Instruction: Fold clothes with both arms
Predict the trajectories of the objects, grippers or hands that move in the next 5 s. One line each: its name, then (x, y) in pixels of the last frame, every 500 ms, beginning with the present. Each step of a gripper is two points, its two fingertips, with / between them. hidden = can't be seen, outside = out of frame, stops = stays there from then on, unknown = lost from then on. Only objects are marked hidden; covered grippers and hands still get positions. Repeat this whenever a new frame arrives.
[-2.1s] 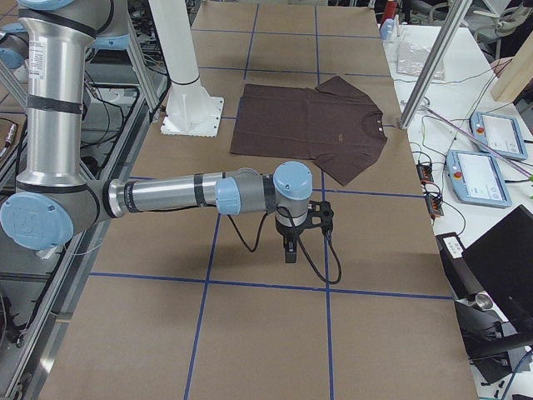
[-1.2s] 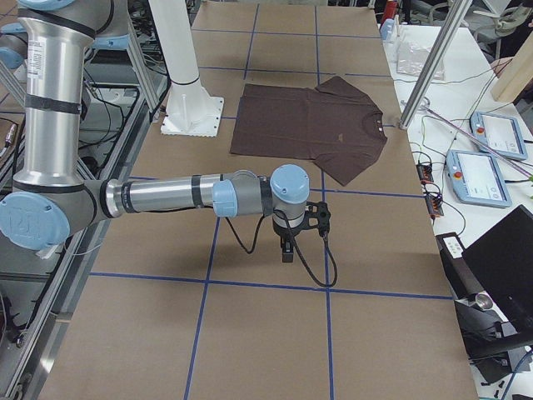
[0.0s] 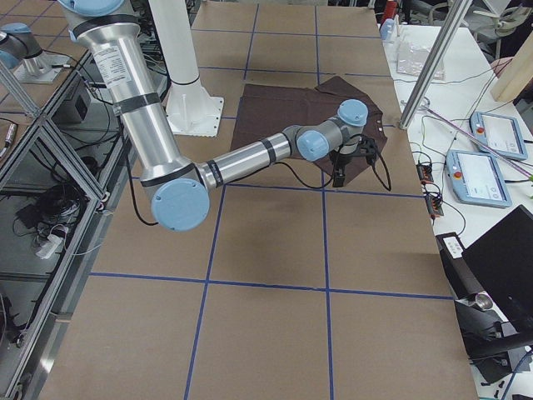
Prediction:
robot's left gripper: outside outside outside outside outside outside outside outside outside/(304, 3) (319, 26)/(318, 31) (326, 59)/(328, 66)
robot's right gripper: (334, 166)/(335, 186) (348, 162)/(346, 180) (343, 169)/(341, 185) (343, 177)/(341, 187) (343, 181)/(342, 186) (344, 175)/(344, 175) (340, 142)/(340, 143) (343, 136)/(343, 136) (348, 134)/(346, 140) (340, 122)/(336, 138) (327, 124)/(323, 143)

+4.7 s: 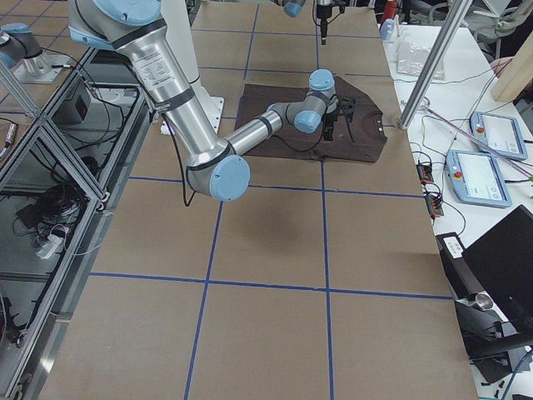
robot's left gripper: (322, 40)/(322, 46) (328, 66)/(330, 73) (332, 74)/(334, 80) (334, 76)/(335, 81) (334, 77)/(335, 81) (336, 79)/(337, 80) (337, 84)/(337, 84) (339, 95)/(339, 95) (345, 94)/(345, 94) (345, 91)/(347, 93) (325, 78)/(329, 80)
robot's right gripper: (334, 122)/(330, 140) (325, 127)/(321, 145) (325, 129)/(321, 148) (325, 129)/(321, 148) (325, 129)/(321, 148) (325, 130)/(321, 148) (324, 132)/(320, 150) (323, 137)/(318, 156) (322, 139)/(317, 157) (321, 138)/(317, 156) (315, 138)/(308, 156)

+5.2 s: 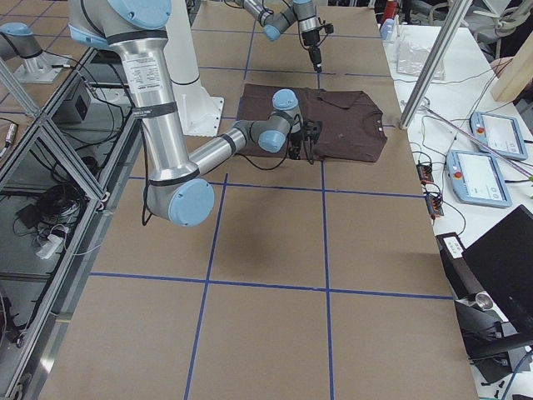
robot's left gripper: (317, 72)/(319, 74) (307, 66)/(310, 68) (302, 61)/(304, 63) (300, 61)/(303, 63) (299, 61)/(302, 63) (299, 61)/(302, 63) (298, 59)/(301, 62) (288, 61)/(291, 64) (255, 71)/(259, 75) (244, 77)/(248, 82) (244, 80)/(247, 85)
robot's right gripper: (305, 141)/(299, 158) (276, 147)/(268, 164) (255, 146)/(246, 161) (239, 138)/(229, 151) (236, 143)/(225, 154) (234, 148)/(226, 156) (231, 153)/(229, 155) (231, 148)/(231, 148) (231, 144)/(231, 145) stops

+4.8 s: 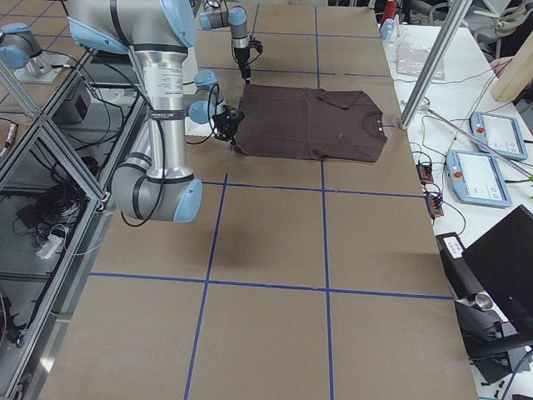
dark brown T-shirt: (309, 123) (309, 123) (309, 123) (309, 123) (309, 123) (309, 123) (302, 121) (295, 120) (294, 119) (307, 120) (320, 121)
robot's left gripper: (244, 79)/(247, 85) (244, 82)/(247, 87) (245, 83)/(247, 88) (245, 84)/(246, 87) (245, 84)/(247, 87) (245, 85)/(246, 87) (245, 84)/(245, 84) (234, 73)/(234, 73) (239, 65)/(239, 65) (288, 70)/(288, 70) (322, 72)/(323, 72)
robot's right gripper: (233, 144)/(233, 144) (234, 145)/(234, 145) (234, 145)/(234, 145) (234, 144)/(234, 144) (235, 144)/(235, 144) (235, 144)/(235, 144) (235, 144)/(235, 144) (223, 131)/(223, 131) (238, 119)/(238, 119) (292, 123)/(292, 123) (339, 139)/(339, 139)

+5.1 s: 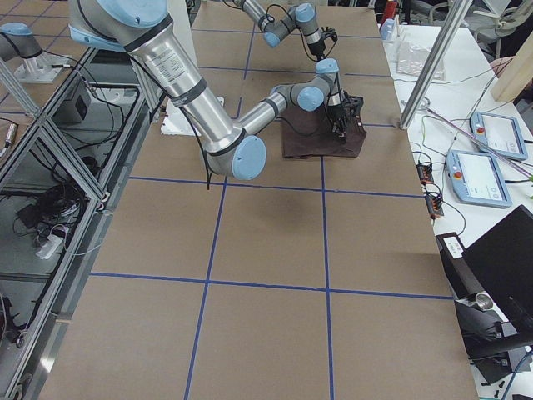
dark brown T-shirt: (322, 122) (323, 122) (325, 122) (325, 122) (325, 122) (325, 122) (325, 122) (310, 127) (288, 135) (270, 138) (254, 140)
robot's left gripper: (326, 74)/(326, 74) (335, 78)/(335, 78) (335, 76)/(337, 79) (330, 74)/(332, 77) (328, 74)/(330, 77) (328, 73)/(330, 76) (327, 72)/(329, 75) (326, 70)/(328, 73) (317, 71)/(320, 73) (308, 72)/(311, 73) (280, 82)/(283, 83)
robot's right gripper: (344, 140)/(344, 140) (356, 148)/(356, 148) (356, 145)/(355, 148) (333, 142)/(329, 151) (305, 143)/(298, 154) (297, 149)/(290, 159) (294, 152)/(291, 156) (287, 149)/(287, 149) (239, 142)/(239, 142) (195, 136)/(195, 136) (202, 132)/(197, 139)

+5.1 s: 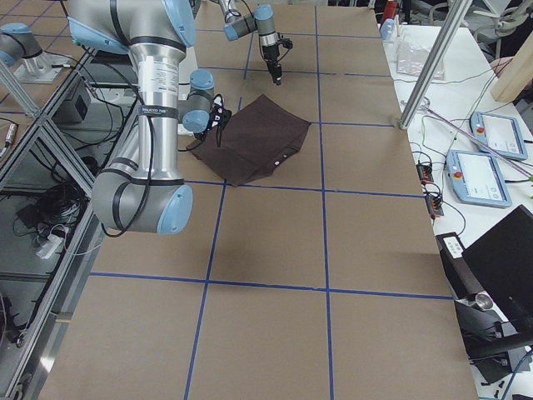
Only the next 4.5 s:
dark brown T-shirt: (251, 140) (251, 140) (251, 140) (251, 140) (252, 138) (265, 132) (286, 122) (300, 118) (308, 118) (306, 119)
robot's left gripper: (276, 84)/(279, 86) (266, 91)/(269, 94) (262, 94)/(264, 97) (261, 96)/(263, 98) (263, 95)/(263, 95) (277, 88)/(277, 88) (312, 80)/(312, 80) (340, 84)/(340, 85) (349, 84)/(349, 85) (339, 74)/(342, 76)
robot's right gripper: (209, 130)/(203, 140) (231, 130)/(220, 145) (232, 131)/(222, 147) (233, 132)/(222, 148) (233, 132)/(222, 147) (238, 128)/(227, 144) (251, 131)/(240, 147) (260, 122)/(250, 139) (266, 121)/(257, 137) (268, 118)/(258, 131)

